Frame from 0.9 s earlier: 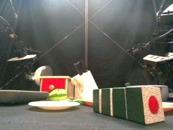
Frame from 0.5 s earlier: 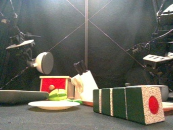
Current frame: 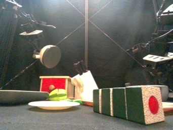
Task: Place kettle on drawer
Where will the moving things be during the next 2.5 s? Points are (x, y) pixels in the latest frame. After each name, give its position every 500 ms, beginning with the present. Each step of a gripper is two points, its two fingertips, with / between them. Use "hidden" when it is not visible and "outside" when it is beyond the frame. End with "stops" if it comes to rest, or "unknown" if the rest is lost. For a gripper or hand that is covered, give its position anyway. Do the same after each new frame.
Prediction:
white toy kettle: (49, 56) (54, 57) (56, 61) (57, 64) (58, 68) (57, 69)
left gripper: (38, 49)/(36, 50) (50, 46)/(48, 47) (53, 49)/(51, 51) (56, 53)/(54, 54) (59, 56)/(56, 57) (59, 57)/(56, 58)

